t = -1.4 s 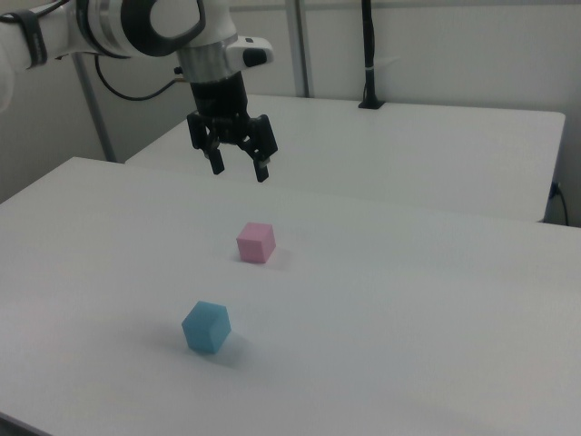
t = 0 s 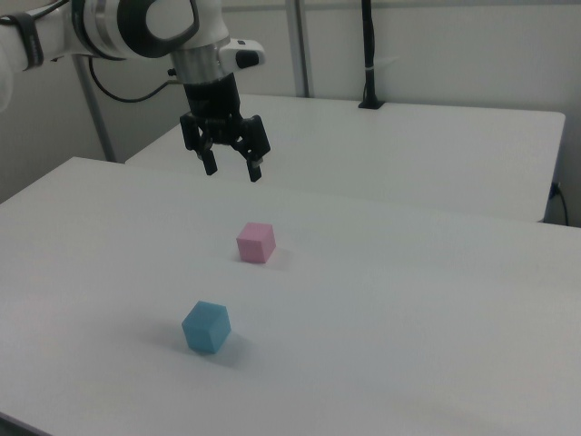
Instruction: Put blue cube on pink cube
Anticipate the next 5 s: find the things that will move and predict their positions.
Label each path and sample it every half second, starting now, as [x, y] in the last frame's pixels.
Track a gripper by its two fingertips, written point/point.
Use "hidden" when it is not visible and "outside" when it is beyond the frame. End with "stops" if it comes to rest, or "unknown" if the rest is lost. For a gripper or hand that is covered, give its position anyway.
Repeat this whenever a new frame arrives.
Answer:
blue cube: [206, 327] [206, 327] [206, 327] [206, 327] [206, 327] [206, 327] [206, 327] [206, 327] [215, 307] [231, 274] [247, 240]
black robot gripper: [212, 173]/[255, 179] [212, 173]/[256, 179] [211, 173]/[256, 181] [206, 187]/[250, 194] [201, 201]/[244, 207] [193, 225]/[237, 232] [182, 272]/[225, 279] [180, 306]/[222, 314] [192, 299]/[233, 306] [211, 267]/[247, 275] [229, 236]/[262, 244]

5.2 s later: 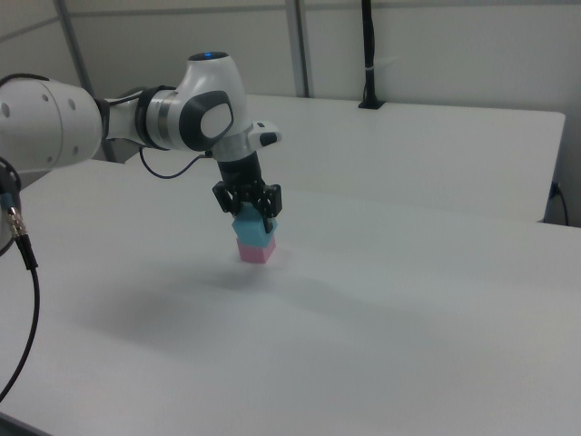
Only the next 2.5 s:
black robot gripper: [238, 221]/[269, 229] [234, 217]/[263, 226] [232, 216]/[260, 225] [231, 218]/[263, 225] [219, 205]/[253, 211] [201, 184]/[236, 191]

